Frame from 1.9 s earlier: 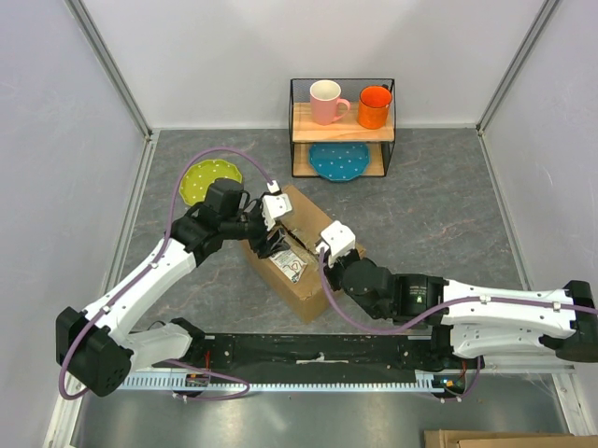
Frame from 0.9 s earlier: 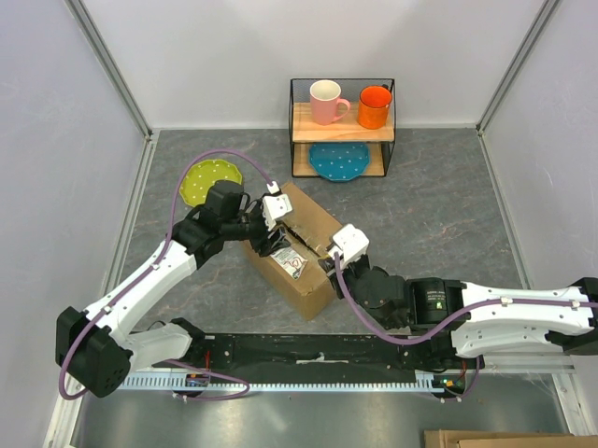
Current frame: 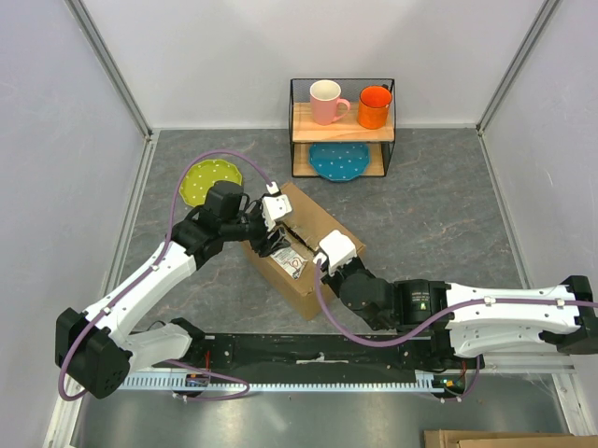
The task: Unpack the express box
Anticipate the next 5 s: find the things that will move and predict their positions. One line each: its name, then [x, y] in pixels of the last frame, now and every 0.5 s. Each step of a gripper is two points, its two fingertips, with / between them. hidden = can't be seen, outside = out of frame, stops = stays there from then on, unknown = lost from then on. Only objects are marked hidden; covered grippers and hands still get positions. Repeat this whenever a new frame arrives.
brown cardboard box: [302, 250] [302, 250] [302, 250] [302, 250] [302, 250] [302, 250] [302, 250] [302, 250] [302, 250] [301, 248] [294, 234]
robot's left gripper: [281, 224]/[288, 243] [281, 224]/[288, 243] [281, 224]/[288, 243] [281, 224]/[288, 244] [281, 224]/[288, 243] [282, 227]/[288, 243] [282, 227]/[289, 243] [282, 227]/[289, 243] [282, 227]/[288, 243] [281, 225]/[288, 242] [274, 214]/[282, 231]
robot's right gripper: [324, 256]/[328, 254] [324, 255]/[328, 252] [322, 258]/[325, 255] [322, 257]/[325, 255] [321, 257]/[324, 255] [326, 260]/[329, 258] [332, 261]/[335, 259] [337, 267]/[340, 265] [337, 268]/[340, 265] [339, 268]/[342, 266] [353, 277]/[356, 275]

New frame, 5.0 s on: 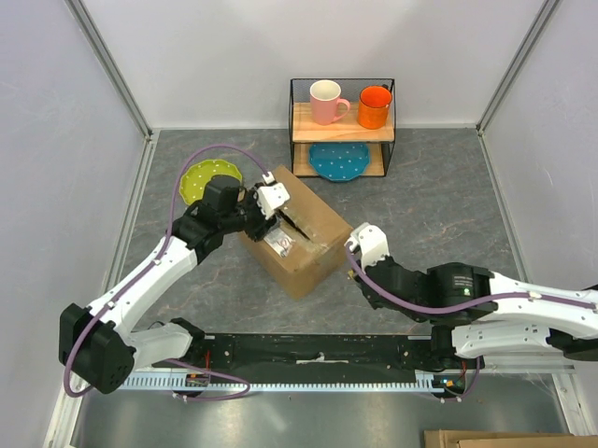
brown cardboard box: [293, 232] [284, 229] [286, 233] [286, 233] [286, 233] [286, 233] [286, 233] [286, 233] [286, 233] [285, 226] [277, 218]
yellow utility knife: [367, 278] [368, 279] [330, 264] [313, 264] [307, 259] [304, 254] [303, 250] [308, 248] [348, 250] [369, 237] [367, 229]
robot's left gripper: [269, 209]/[278, 225] [252, 200]/[267, 222] [272, 221]/[279, 254] [289, 243]/[282, 272] [290, 255]/[283, 272] [286, 267]/[286, 267] [285, 268]/[285, 268] [285, 268]/[285, 269] [283, 218]/[284, 246] [296, 204]/[294, 234] [296, 188]/[287, 217]
robot's right gripper: [358, 280]/[362, 277] [357, 281]/[360, 278] [321, 273]/[324, 270] [305, 272]/[308, 269] [298, 269]/[301, 266] [294, 263]/[296, 260] [283, 256]/[288, 252] [284, 252]/[287, 250] [330, 250]/[334, 250] [355, 235]/[358, 237] [353, 227]/[355, 229]

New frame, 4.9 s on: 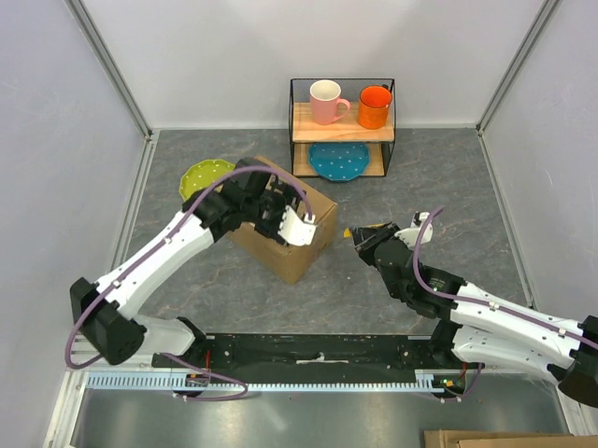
brown cardboard box: [278, 218] [275, 218] [283, 228] [292, 238] [292, 240] [291, 242] [292, 241] [292, 240] [291, 242] [289, 244] [287, 245]
yellow utility knife: [368, 230] [361, 221] [367, 219] [374, 217] [374, 217] [374, 218] [374, 219] [374, 221] [372, 224] [369, 229] [366, 230]
robot's left gripper: [295, 193]/[286, 222] [212, 108]/[224, 133] [220, 157]/[233, 178] [226, 199]/[237, 221] [228, 190]/[239, 218] [299, 239]/[291, 275] [309, 238]/[306, 273] [310, 230]/[310, 265] [306, 235]/[304, 269] [301, 238]/[299, 273] [298, 240]/[296, 275]
robot's right gripper: [353, 228]/[355, 230] [346, 219]/[348, 221] [345, 219]/[347, 221] [359, 215]/[360, 217] [360, 215]/[362, 218] [359, 216]/[360, 219] [357, 216]/[359, 219] [358, 218]/[360, 221] [356, 222]/[357, 225] [352, 227]/[353, 230] [348, 233]/[351, 235]

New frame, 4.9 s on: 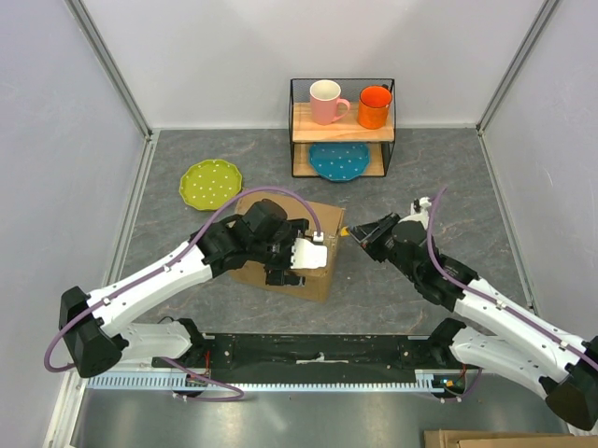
robot's right gripper: [348, 231]/[350, 233] [346, 272]/[346, 272] [342, 263]/[347, 268] [344, 261]/[357, 272] [364, 250]/[373, 264] [358, 235]/[366, 248] [356, 222]/[364, 233] [354, 218]/[362, 228] [354, 215]/[358, 221] [354, 214]/[356, 216] [352, 219]/[354, 222]

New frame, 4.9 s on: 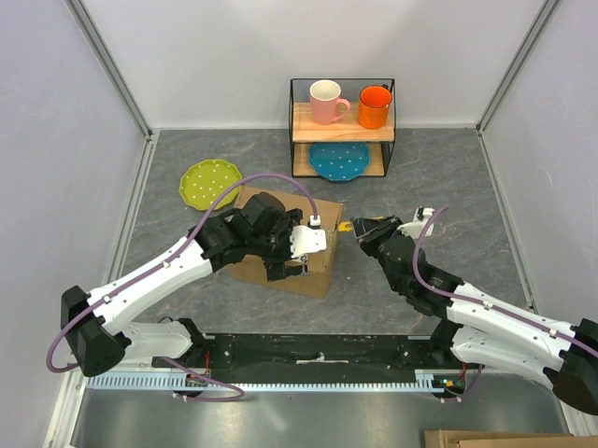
brown cardboard box: [285, 242] [283, 242] [279, 247] [274, 254] [277, 253] [277, 252] [281, 251] [280, 250] [278, 250] [275, 248] [271, 247]
yellow utility knife: [364, 224] [362, 231] [359, 240] [355, 250] [360, 252] stops
robot's left gripper: [293, 236]/[296, 270] [298, 238]/[300, 272] [301, 242]/[302, 276] [315, 214]/[314, 253] [314, 219]/[305, 254] [316, 220]/[303, 253] [316, 222]/[304, 256] [312, 231]/[307, 246] [306, 229]/[304, 241] [302, 227]/[301, 237] [299, 227]/[299, 235]
robot's right gripper: [352, 219]/[354, 221] [348, 230]/[350, 233] [351, 240]/[352, 243] [340, 250]/[342, 252] [343, 254]/[345, 256] [343, 254]/[345, 256] [342, 254]/[344, 256] [342, 252]/[344, 254] [339, 251]/[341, 253] [349, 256]/[351, 257] [354, 250]/[356, 251]

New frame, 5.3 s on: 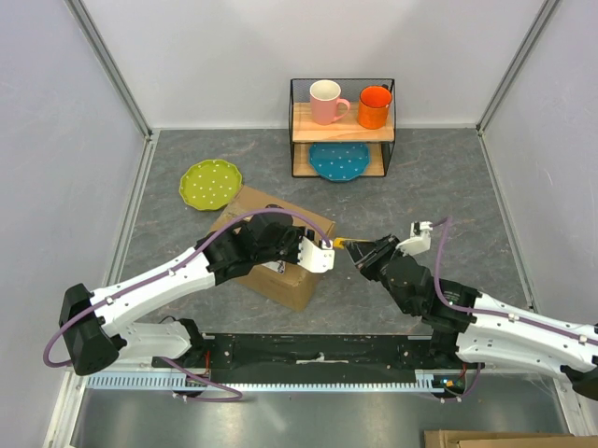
yellow utility knife: [359, 245] [356, 241] [354, 242] [353, 245] [352, 247] [355, 251] [357, 250] [352, 247] [349, 243] [347, 245] [349, 248]
robot's right gripper: [346, 242]/[348, 244] [342, 239]/[344, 241] [341, 245]/[342, 247] [340, 246]/[342, 248] [336, 246]/[338, 248] [336, 251]/[338, 253] [340, 249]/[342, 252] [336, 246]/[337, 249] [335, 241]/[337, 243] [328, 244]/[329, 246] [328, 249]/[329, 251]

